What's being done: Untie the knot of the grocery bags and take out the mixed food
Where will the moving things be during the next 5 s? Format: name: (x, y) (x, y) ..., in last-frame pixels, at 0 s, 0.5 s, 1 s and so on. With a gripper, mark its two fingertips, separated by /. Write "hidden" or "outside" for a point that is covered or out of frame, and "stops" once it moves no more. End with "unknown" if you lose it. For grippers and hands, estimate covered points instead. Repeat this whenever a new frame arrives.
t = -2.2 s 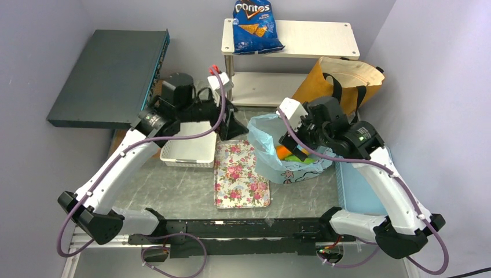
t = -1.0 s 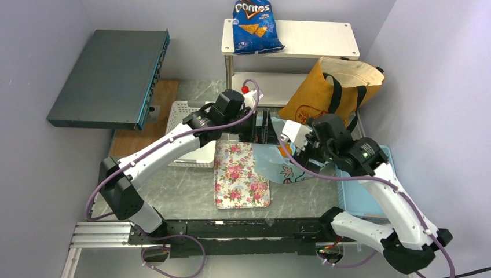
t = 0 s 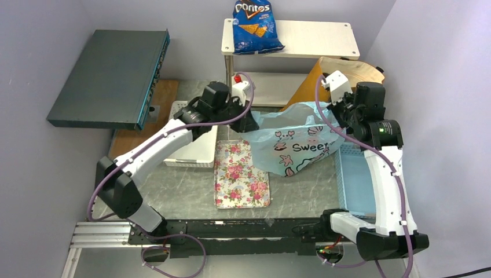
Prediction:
light blue plastic bag: (294, 139) (295, 144) (295, 148) (290, 156) (301, 142) (288, 160) (289, 159) (290, 158) (290, 156) (289, 154) (288, 152)
green toy watermelon: hidden (286, 163) (288, 165) (287, 166) hidden (281, 150) (285, 148) (290, 147) (292, 144) (291, 144) (285, 140)
orange-yellow mango: hidden (282, 151) (282, 152) (283, 152) (288, 147) hidden hidden (286, 136) stops
robot's left gripper: (258, 128)/(258, 128) (250, 156)/(250, 156) (257, 170)/(257, 170) (248, 184)/(248, 184) (253, 154)/(253, 154) (240, 178)/(237, 188) (265, 149)/(259, 177) (283, 158)/(279, 172) (289, 143)/(285, 159) (284, 140)/(281, 157) (282, 133)/(281, 153)
robot's right gripper: (339, 111)/(339, 111) (321, 136)/(337, 126) (296, 131)/(311, 108) (305, 149)/(315, 132) (321, 100)/(321, 100) (312, 157)/(313, 156) (308, 159)/(308, 159) (304, 153)/(305, 153) (305, 150)/(305, 150) (304, 147)/(304, 147) (306, 145)/(306, 145)

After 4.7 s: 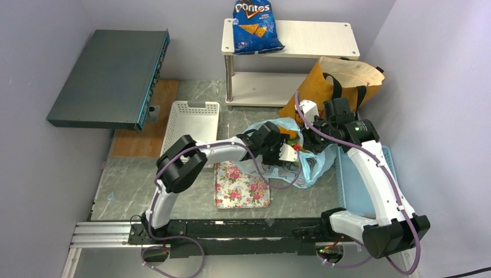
green toy watermelon: (291, 144) (281, 136) (255, 126) hidden hidden (191, 131) (194, 126) (191, 119) stops
robot's left gripper: (281, 142)/(278, 159) (282, 126)/(282, 148) (271, 128)/(273, 151) (189, 120)/(203, 131) (187, 128)/(203, 138) (230, 115)/(237, 140) (282, 152)/(280, 159) (293, 131)/(291, 144) (285, 126)/(282, 142) (282, 156)/(281, 159) (292, 168)/(290, 173)
robot's right gripper: (304, 147)/(304, 147) (305, 141)/(305, 141) (304, 139)/(304, 139) (307, 148)/(308, 148) (307, 148)/(307, 148) (307, 148)/(307, 148) (305, 143)/(305, 143) (305, 138)/(306, 138) (303, 140)/(303, 140) (308, 139)/(308, 139) (320, 147)/(321, 147)

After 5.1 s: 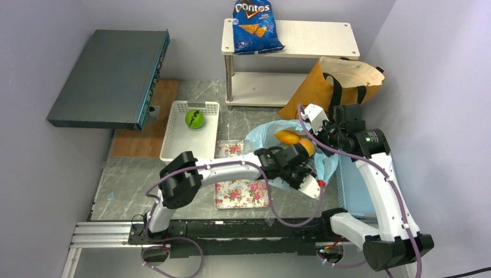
round orange fruit: (305, 147) hidden hidden hidden hidden hidden (279, 138) (247, 114) hidden hidden hidden
green bitter gourd: hidden (296, 160) (295, 161) (295, 161) (295, 161) hidden hidden (284, 160) stops
robot's left gripper: (305, 178)/(302, 184) (301, 144)/(297, 159) (312, 141)/(307, 160) (313, 140)/(308, 159) (307, 149)/(304, 157) (300, 157)/(295, 169) (295, 149)/(292, 164) (213, 105)/(220, 118) (183, 129)/(192, 144) (197, 110)/(207, 131) (280, 145)/(279, 149)
robot's right gripper: (318, 146)/(318, 145) (314, 146)/(314, 146) (319, 146)/(319, 146) (313, 147)/(313, 147) (311, 147)/(312, 147) (311, 146)/(312, 146) (311, 146)/(311, 146) (310, 146)/(310, 146) (309, 147)/(309, 147) (308, 147)/(308, 147) (305, 143)/(305, 143)

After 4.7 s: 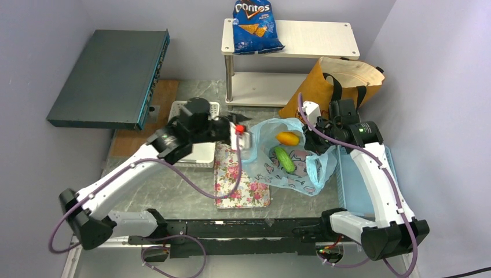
orange-yellow mango: (287, 138) hidden hidden hidden (298, 138) (267, 138) (227, 137) (203, 141) (199, 143) stops
robot's left gripper: (252, 120)/(253, 132) (291, 146)/(289, 150) (293, 135)/(289, 148) (290, 137)/(287, 147) (289, 139)/(287, 151) (287, 135)/(288, 149) (217, 98)/(227, 109) (192, 137)/(206, 148) (192, 130)/(208, 143) (238, 131)/(244, 151) (249, 140)/(251, 144)
robot's right gripper: (305, 147)/(306, 147) (304, 140)/(305, 139) (303, 138)/(304, 138) (303, 138)/(303, 138) (307, 140)/(307, 140) (306, 137)/(306, 137) (299, 131)/(299, 130) (304, 147)/(315, 124) (293, 155)/(298, 141) (284, 173)/(285, 164) (282, 174)/(287, 163)

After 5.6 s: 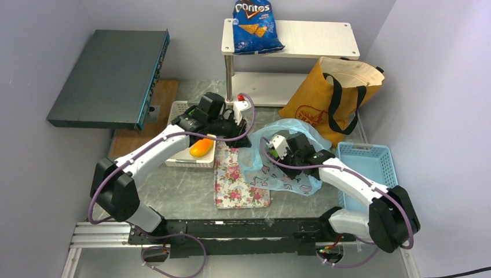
light blue plastic bag: (285, 157) (284, 154) (283, 152) (283, 152) (284, 154) (286, 157) (288, 158) (289, 157) (291, 158) (259, 152) (219, 144)
green bitter gourd: (281, 157) hidden hidden (276, 157) (274, 151) (270, 143) (292, 132) (330, 120) (365, 177) (367, 184) (365, 186)
robot's left gripper: (250, 143)/(251, 145) (250, 146)/(251, 148) (250, 146)/(251, 148) (251, 147)/(251, 148) (253, 146)/(253, 147) (253, 146)/(254, 147) (254, 148)/(254, 148) (254, 148)/(254, 148) (256, 148)/(256, 148) (256, 144)/(256, 144) (192, 137)/(192, 137)
robot's right gripper: (286, 172)/(293, 163) (286, 176)/(293, 167) (281, 163)/(290, 152) (280, 170)/(286, 161) (275, 160)/(280, 152) (273, 155)/(276, 145) (284, 173)/(287, 163) (328, 138)/(338, 133) (361, 181)/(371, 180) (359, 178)/(381, 175) (355, 166)/(379, 162)

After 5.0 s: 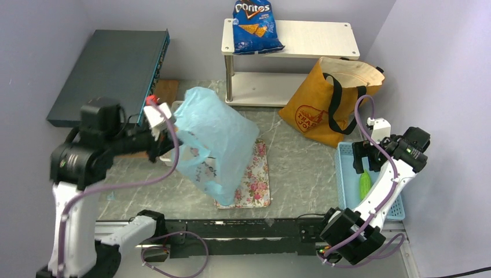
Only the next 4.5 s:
light blue plastic bag: (215, 144) (176, 160) (163, 171) (154, 179) (158, 177) (157, 177) (157, 178) (142, 187) (112, 207) (106, 219)
robot's left gripper: (184, 141)/(184, 141) (98, 173)/(98, 173) (62, 194)/(62, 194) (75, 206)/(83, 217) (71, 176)/(96, 196) (108, 142)/(130, 161) (183, 137)/(193, 159) (165, 167)/(165, 167) (118, 195)/(118, 196) (119, 155)/(130, 173)
robot's right gripper: (354, 165)/(379, 160) (352, 163)/(377, 158) (341, 157)/(364, 150) (326, 154)/(347, 144) (325, 154)/(345, 144) (324, 154)/(344, 145) (323, 158)/(343, 149) stops

